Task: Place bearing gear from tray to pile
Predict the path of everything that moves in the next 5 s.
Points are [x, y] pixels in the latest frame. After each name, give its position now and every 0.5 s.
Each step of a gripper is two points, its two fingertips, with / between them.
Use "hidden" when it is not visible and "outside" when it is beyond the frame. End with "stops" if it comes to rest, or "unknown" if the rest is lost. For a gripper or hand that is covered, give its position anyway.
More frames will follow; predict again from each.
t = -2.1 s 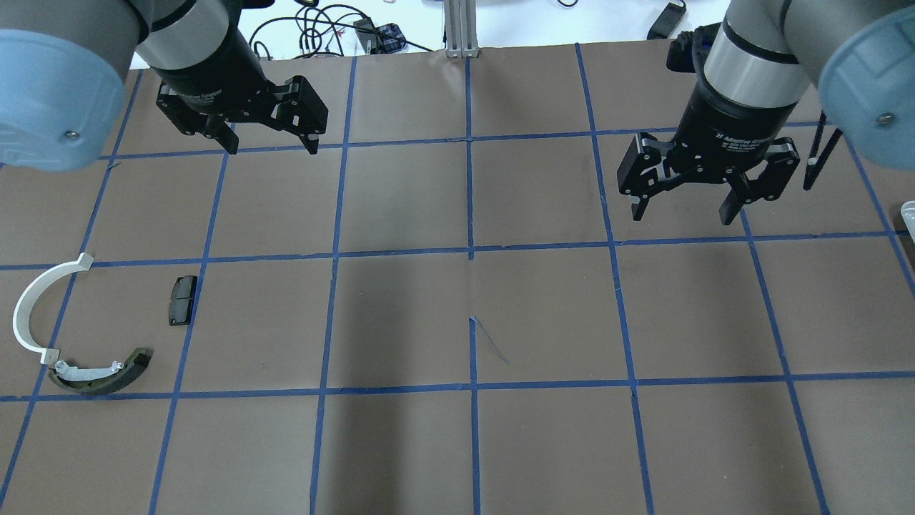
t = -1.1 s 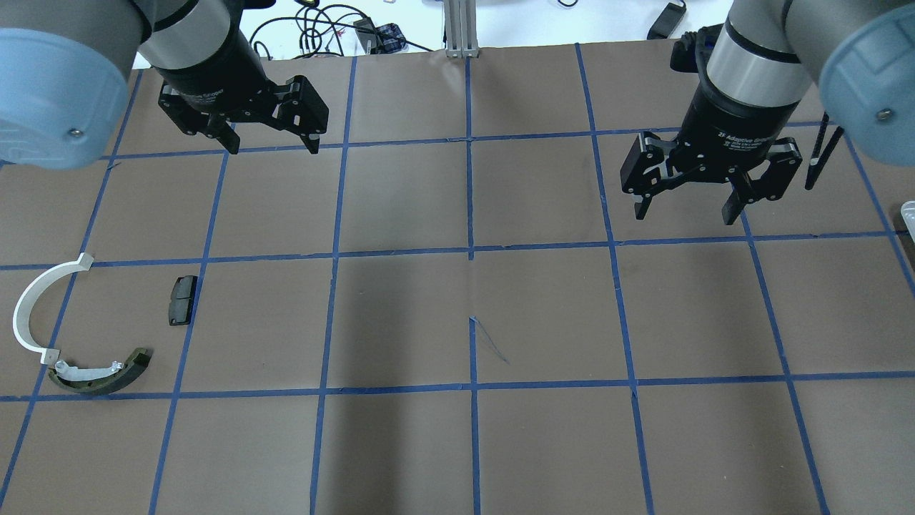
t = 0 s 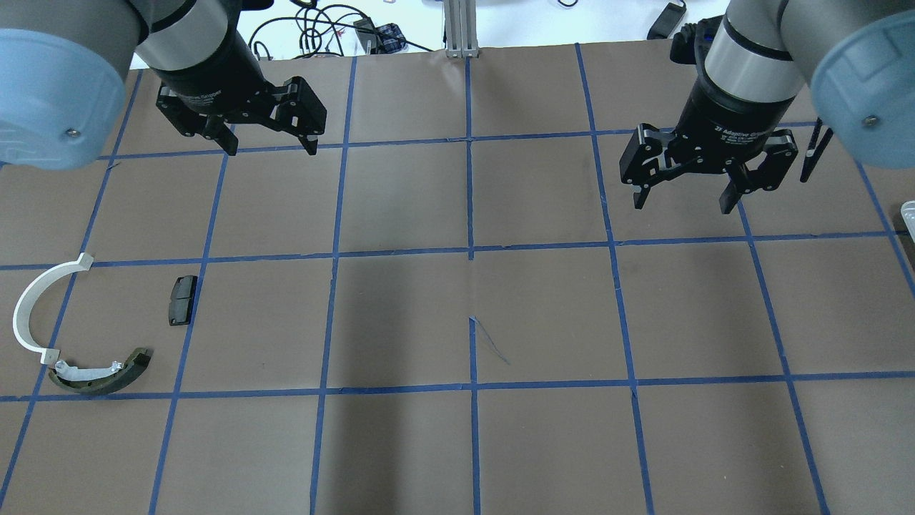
robot's right gripper: [640, 203]/[720, 208] [670, 201]/[748, 208] [753, 197]/[825, 196] [869, 200]/outside outside outside outside outside outside outside outside

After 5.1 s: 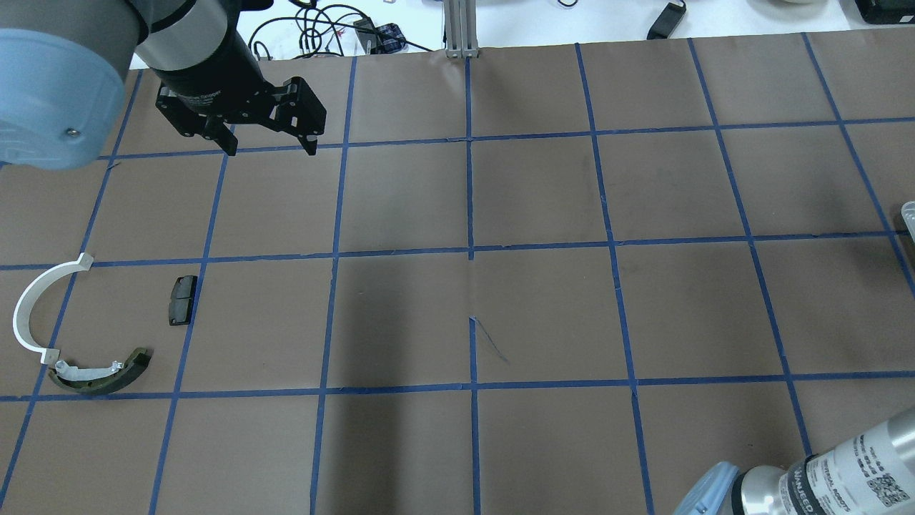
small black bearing gear: hidden hidden [640, 195] [591, 220] [499, 269] [437, 303] [436, 307] [435, 310] [435, 310] [435, 310] [399, 275]
robot's left gripper: [239, 149]/[311, 149] [239, 149]/[312, 149] [240, 150]/[312, 150] [240, 151]/[312, 150] [240, 151]/[312, 150] [246, 158]/[317, 158] [267, 219]/[332, 218] [352, 262]/[406, 262] [408, 295]/[460, 296] [416, 305]/[461, 308] [432, 308]/[447, 309]
robot's right gripper: outside outside [735, 190]/[749, 188] [539, 216]/[554, 218] [443, 285]/[457, 287] [429, 297]/[454, 301] [465, 242]/[519, 249] [610, 206]/[666, 204] [767, 204]/[824, 195] [912, 227]/outside outside

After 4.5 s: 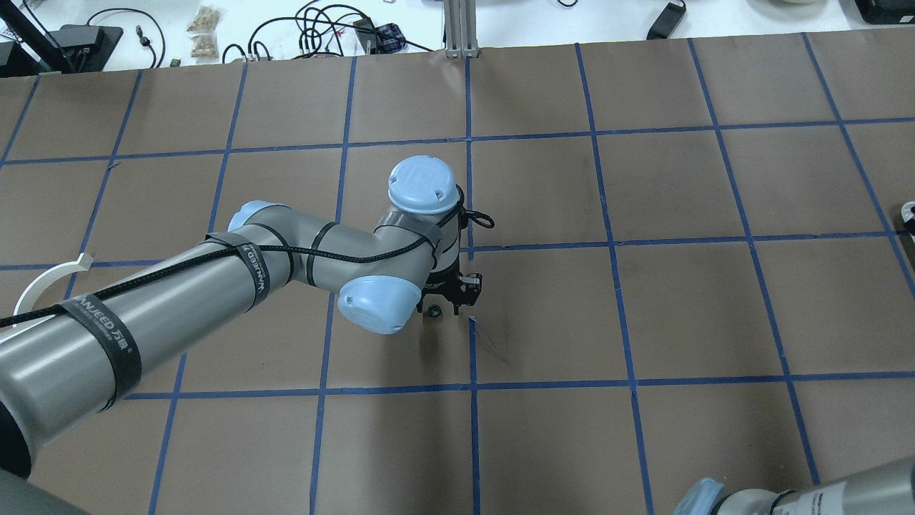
small black bearing gear: [435, 310] [398, 273] [360, 236] [278, 214] [182, 224] [142, 256] [142, 270] stops
small black bearing gear: hidden hidden hidden hidden hidden hidden hidden hidden [819, 203] [646, 231] [529, 257]
robot's left gripper: [417, 306]/[460, 308] [433, 308]/[447, 308] [397, 249]/[411, 250] [267, 204]/[280, 206] [167, 216]/[179, 220] [134, 258]/[145, 261] [116, 250]/[150, 262] [113, 189]/[165, 200] [195, 153]/[259, 150] [235, 144]/[307, 141] [234, 140]/[307, 137]
robot's right gripper: outside outside outside outside outside outside outside outside [815, 205]/[831, 207] [639, 230]/[655, 235] [521, 255]/[535, 261]

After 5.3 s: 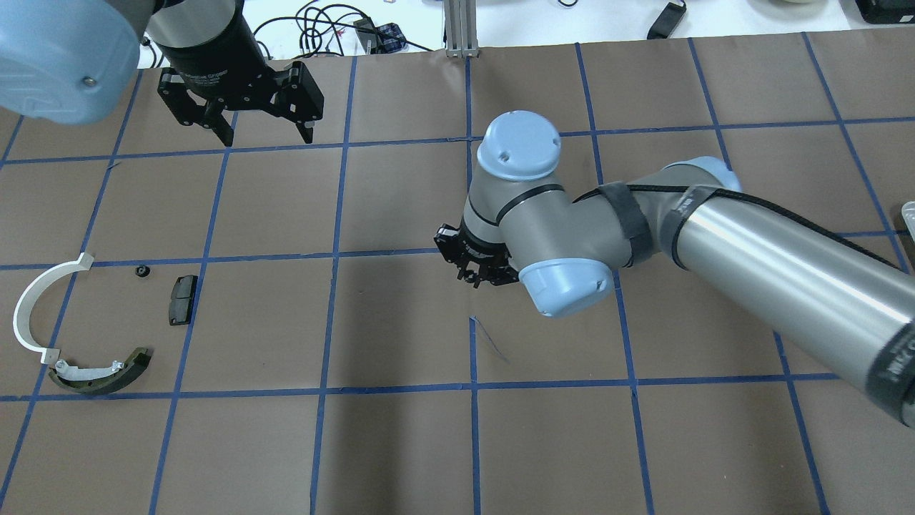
small black bearing gear: [469, 278] [429, 295] [422, 298] [422, 298] [422, 298] [422, 298] [422, 298] [404, 272] [340, 236] [234, 243] [127, 251]
robot's left gripper: [234, 141]/[307, 138] [236, 142]/[309, 139] [240, 147]/[311, 145] [283, 197]/[344, 195] [377, 264]/[430, 262] [392, 299]/[443, 299] [404, 298]/[439, 299] [413, 282]/[425, 282] [326, 217]/[339, 218] [173, 221]/[187, 224] [106, 245]/[118, 249]
robot's right gripper: [464, 275]/[477, 282] [422, 295]/[434, 301] [413, 270]/[449, 290] [481, 232]/[537, 248] [588, 199]/[653, 207] [628, 178]/[704, 182] [642, 183]/[719, 181] [662, 179]/[739, 178] [656, 176]/[736, 181] [630, 193]/[710, 194] [633, 194]/[712, 194]

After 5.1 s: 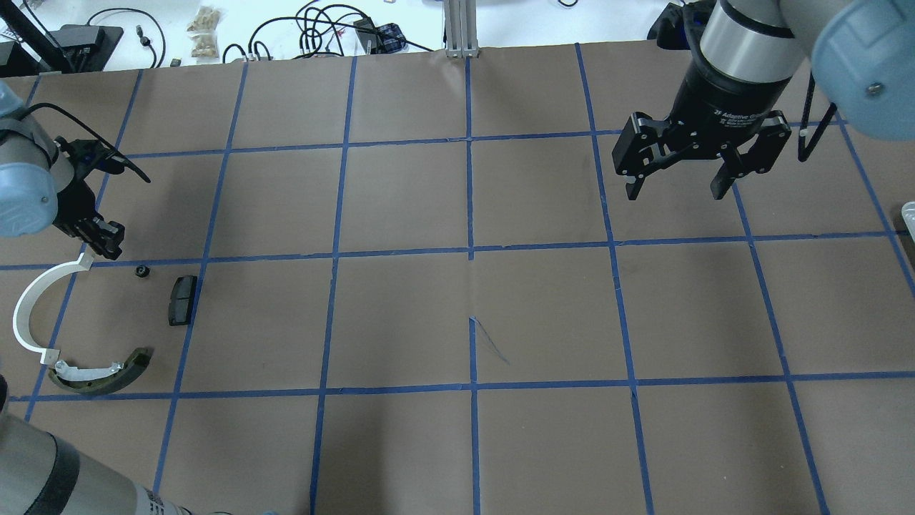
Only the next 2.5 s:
small black bearing gear: [112, 252] [114, 264] [117, 275] stops
robot's left gripper: [105, 250]/[116, 253] [105, 266]/[116, 270] [90, 249]/[126, 259] [101, 218]/[155, 224] [179, 159]/[250, 157] [224, 144]/[300, 144]

